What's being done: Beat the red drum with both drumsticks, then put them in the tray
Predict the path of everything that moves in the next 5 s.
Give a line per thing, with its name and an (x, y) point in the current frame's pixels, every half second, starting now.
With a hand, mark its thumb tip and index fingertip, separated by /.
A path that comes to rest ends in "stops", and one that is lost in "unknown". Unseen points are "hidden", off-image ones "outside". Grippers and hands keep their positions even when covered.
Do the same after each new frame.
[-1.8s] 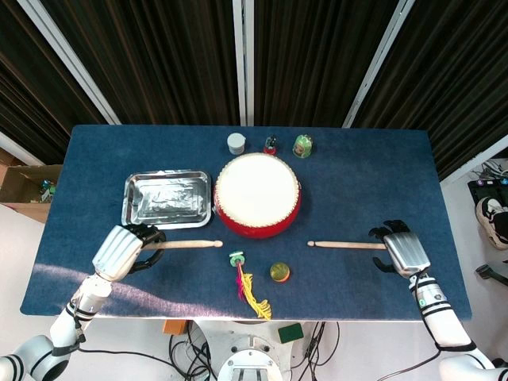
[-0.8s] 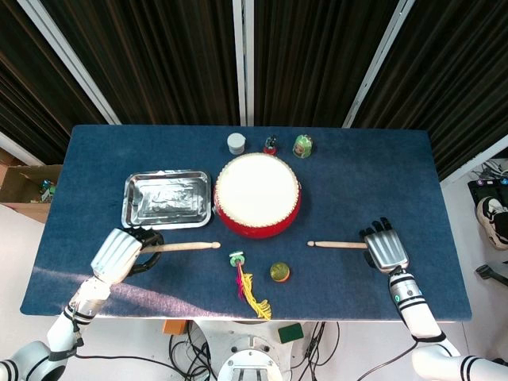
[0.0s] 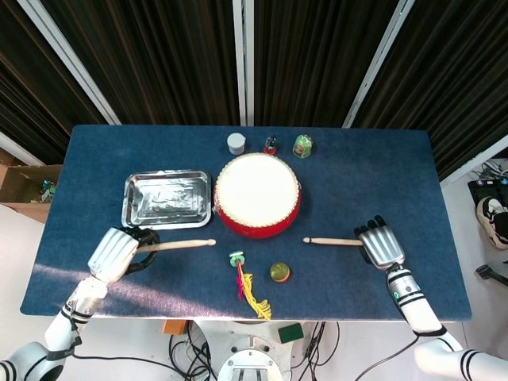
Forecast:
wooden drumstick: (169, 246) (166, 217) (170, 199) (190, 196) (187, 183) (196, 188) (200, 193) (196, 190) (172, 188) (157, 190) (159, 194)
wooden drumstick: (348, 242) (352, 212) (324, 185) (307, 169) (311, 175) (308, 166) (305, 166) (306, 172) (318, 172) (336, 174) (352, 182)
left robot hand: (154, 252)/(157, 240) (151, 222)/(155, 210) (155, 205)/(158, 193) (175, 201)/(180, 188) (172, 188)/(177, 175) (182, 193)/(189, 179) (187, 197)/(193, 182) (183, 195)/(189, 180) (159, 194)/(163, 180) (144, 197)/(148, 183) (146, 200)/(151, 183)
right robot hand: (361, 248)/(356, 233) (372, 215)/(366, 200) (341, 184)/(333, 170) (324, 168)/(316, 153) (320, 176)/(312, 162) (322, 166)/(315, 151) (322, 165)/(314, 151) (321, 171)/(313, 157) (333, 173)/(325, 158) (352, 176)/(343, 160) (367, 186)/(358, 168)

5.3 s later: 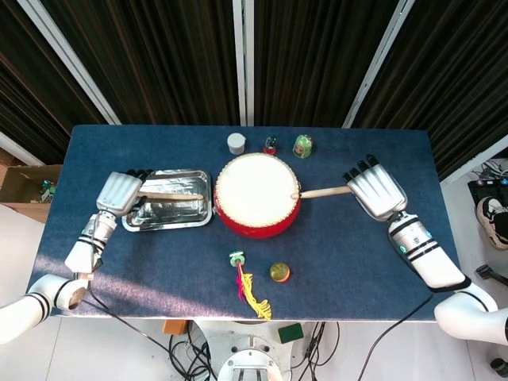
wooden drumstick: (341, 190) (305, 186) (272, 181) (261, 181) (255, 181) (250, 182) (249, 182) (249, 182) (248, 181) (225, 174) (156, 180)
left robot hand: (145, 198)/(152, 172) (176, 203)/(188, 174) (216, 201)/(229, 174) (228, 198)/(240, 173) (231, 195)/(240, 175) (234, 195)/(241, 177) (234, 192)/(237, 180) (233, 190)/(234, 180) (232, 188)/(232, 179) (204, 184)/(207, 174) (141, 190)/(142, 180)
right robot hand: (354, 193)/(345, 176) (318, 187)/(310, 172) (283, 182)/(276, 167) (272, 182)/(264, 167) (264, 182)/(257, 167) (259, 183)/(252, 168) (258, 183)/(250, 168) (258, 183)/(250, 168) (263, 183)/(252, 164) (287, 179)/(270, 151) (356, 207)/(341, 163)

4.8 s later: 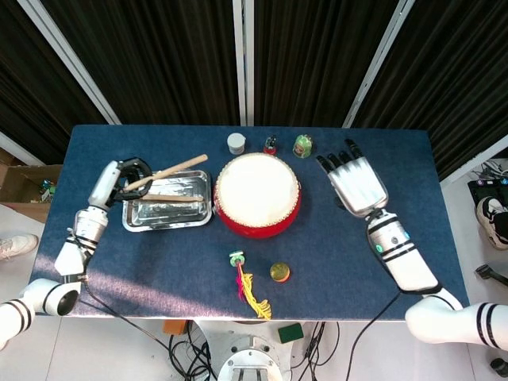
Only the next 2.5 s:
wooden drumstick: (166, 172) (142, 191) (156, 197) (157, 212) (157, 216) (156, 209)
left robot hand: (148, 183)/(150, 173) (129, 199)/(131, 190) (136, 210)/(144, 196) (104, 204)/(105, 177) (72, 224)/(67, 188) (52, 259)/(45, 222)
right robot hand: (337, 201)/(318, 157) (384, 215)/(375, 171) (392, 220)/(387, 175) (406, 224)/(407, 172) (427, 241)/(438, 186) (445, 261)/(464, 208)

